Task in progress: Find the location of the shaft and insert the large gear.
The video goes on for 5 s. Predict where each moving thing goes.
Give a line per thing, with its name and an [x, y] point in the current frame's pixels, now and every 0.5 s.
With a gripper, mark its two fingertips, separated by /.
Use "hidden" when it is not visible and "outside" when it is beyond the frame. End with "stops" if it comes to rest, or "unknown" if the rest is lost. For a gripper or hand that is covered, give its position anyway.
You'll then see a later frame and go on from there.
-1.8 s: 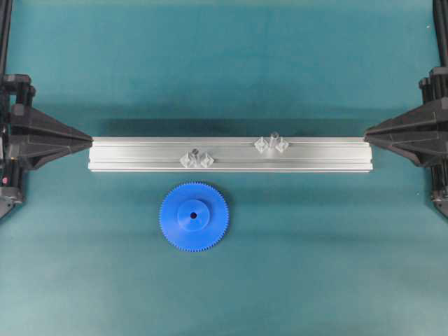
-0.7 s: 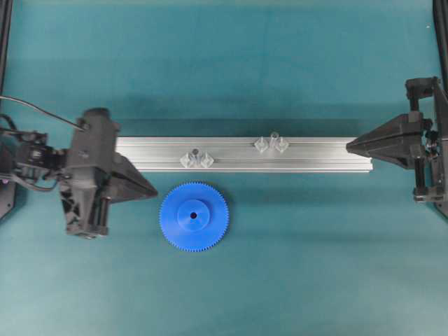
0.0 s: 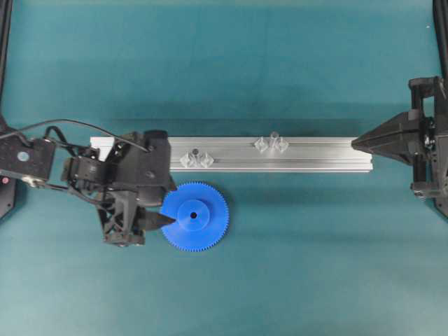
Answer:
large blue gear: [194, 216] [194, 216] [194, 216] [194, 216] [194, 216] [194, 216] [194, 216] [194, 216] [194, 216] [194, 216] [184, 214]
left gripper: [176, 188]/[176, 220] [188, 193]/[187, 227] [197, 198]/[197, 232] [196, 198]/[196, 233] [196, 199]/[196, 233] [198, 199]/[199, 233] [202, 199]/[204, 232] [200, 199]/[203, 232] [197, 199]/[200, 232] [198, 198]/[199, 232] [186, 197]/[184, 230]
right gripper: [351, 142]/[351, 146] [356, 141]/[356, 146] [361, 141]/[361, 145] [363, 141]/[363, 145] [365, 141]/[365, 145] [366, 141]/[366, 146] stops

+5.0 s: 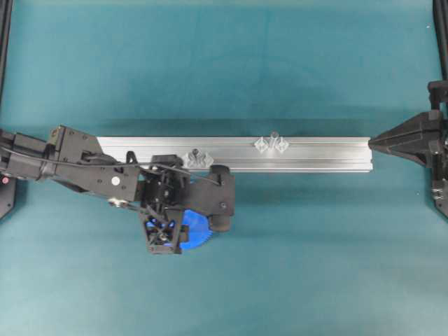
large blue gear: [183, 214] [210, 199] [261, 153] [277, 147] [278, 147] [280, 145] [277, 136] stops
left gripper: [186, 197]/[184, 230] [213, 182]/[207, 215] [265, 136]/[257, 170] [280, 130]/[271, 164] [283, 130]/[276, 163] [285, 128]/[281, 161] [284, 119]/[279, 151] stops
right gripper: [368, 142]/[368, 146] [370, 142]/[370, 146] [372, 141]/[372, 146] [377, 138]/[377, 142] stops

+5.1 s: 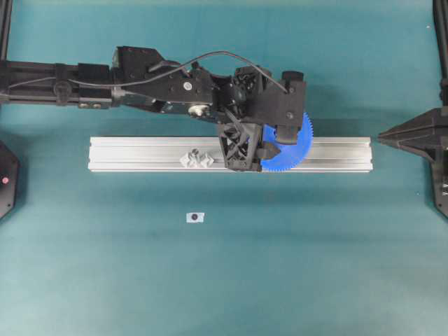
left gripper: [282, 118]/[281, 151] [280, 118]/[278, 151] [278, 117]/[275, 150] [278, 116]/[272, 149] [277, 116]/[271, 149] [278, 118]/[271, 151] [278, 119]/[272, 152] [278, 120]/[272, 153] [276, 119]/[273, 152] [273, 112]/[273, 149] [258, 103]/[261, 142]

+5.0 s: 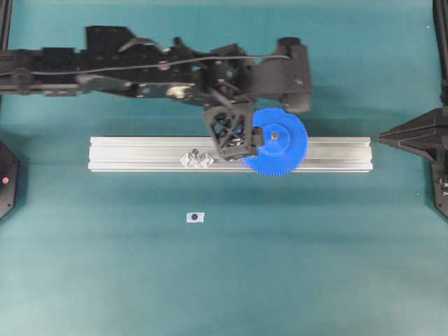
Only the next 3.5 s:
left gripper: [258, 102]/[261, 141] [232, 102]/[239, 146] [216, 104]/[225, 149] [205, 106]/[213, 150] [198, 109]/[205, 152] [190, 112]/[197, 153] [187, 113]/[193, 154] [186, 113]/[192, 154]

